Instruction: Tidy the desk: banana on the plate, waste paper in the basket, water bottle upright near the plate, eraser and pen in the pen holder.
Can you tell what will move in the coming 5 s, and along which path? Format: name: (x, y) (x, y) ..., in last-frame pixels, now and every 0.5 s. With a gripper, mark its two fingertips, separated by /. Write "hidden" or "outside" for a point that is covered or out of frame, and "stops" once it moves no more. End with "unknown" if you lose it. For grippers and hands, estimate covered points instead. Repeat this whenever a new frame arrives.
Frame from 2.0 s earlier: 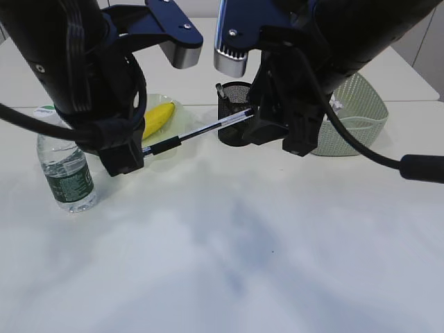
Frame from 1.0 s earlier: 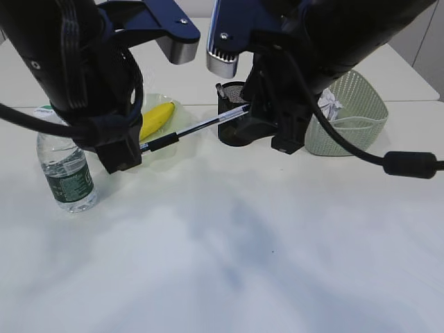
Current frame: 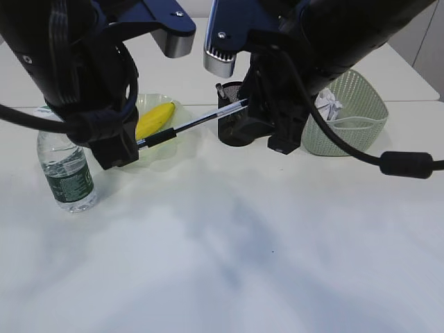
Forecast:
robot's right gripper: (240, 132)/(243, 100) (239, 126)/(241, 106) (239, 126)/(241, 106) (241, 130)/(244, 101) (284, 111)/(289, 83) (281, 115)/(292, 93) (279, 135)/(294, 118) (257, 124)/(274, 111) (241, 108)/(260, 99) (239, 97)/(260, 93) (239, 97)/(260, 93)

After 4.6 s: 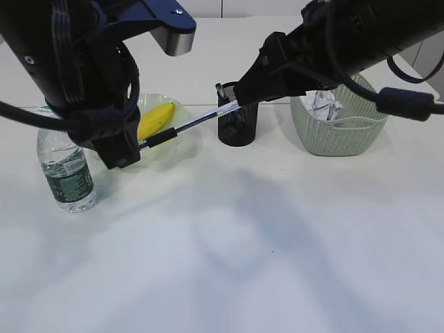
clear pen with black grip: (191, 124) (189, 123) (189, 99) (185, 73) (182, 48) (177, 22) (176, 4) hidden hidden hidden hidden
robot's left gripper: (125, 150)/(129, 157) (123, 149)/(127, 155) (129, 127)/(133, 134) (129, 120)/(133, 127) (122, 92)/(126, 99) (117, 71)/(122, 77) (106, 72)/(112, 78) (127, 13)/(133, 18) (148, 17)/(154, 20) (158, 16)/(164, 19) (158, 16)/(164, 19)
robot's right gripper: (239, 97)/(260, 93) (239, 100)/(260, 94) (228, 93)/(248, 88) (225, 86)/(246, 82) (237, 49)/(257, 40) (256, 36)/(265, 5) (273, 28)/outside outside outside outside outside

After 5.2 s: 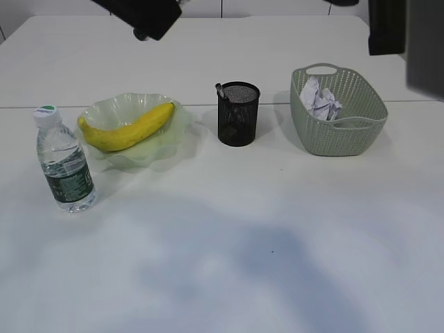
robot's left gripper: (158, 16)/(164, 19) (162, 16)/(168, 19) (163, 14)/(169, 17) (162, 13)/(168, 17) (154, 9)/(171, 22) outside/(113, 1) outside (96, 23)/(112, 48) (109, 89)/(127, 111) (106, 97)/(125, 117) (93, 92)/(112, 111)

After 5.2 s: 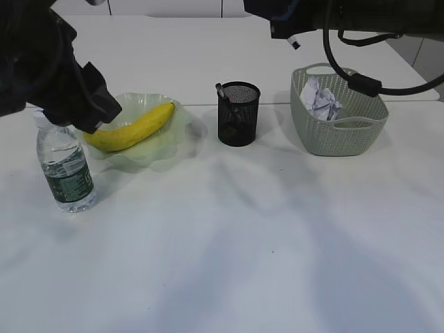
clear pen with black grip: (265, 12) (250, 14) (230, 30) (218, 47) (217, 59) (218, 65) (219, 66) (220, 72) (222, 78) (226, 94) (229, 107)
robot's left gripper: (92, 92)/(112, 111) (102, 112)/(120, 130) stops
robot's right gripper: outside (234, 5)/(236, 3) (218, 28)/(220, 26) (210, 49)/(212, 47) (210, 67)/(211, 65) (212, 66)/(213, 64) (213, 66)/(215, 65) (214, 73)/(216, 71) (213, 77)/(215, 76) (211, 79)/(218, 74) (214, 65)/(222, 58)

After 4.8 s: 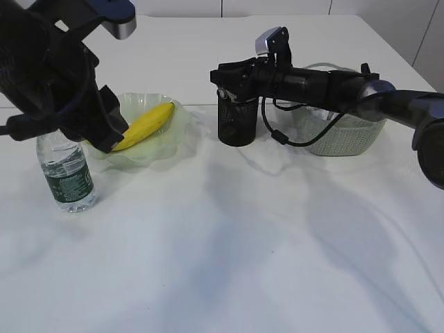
robot's left gripper: (105, 113)/(120, 128) (103, 112)/(117, 127) (101, 112)/(115, 128) (90, 98)/(107, 113) (11, 41)/(33, 54) outside outside stops
robot's right gripper: (212, 77)/(219, 70) (221, 29)/(229, 23) outside outside outside outside stops

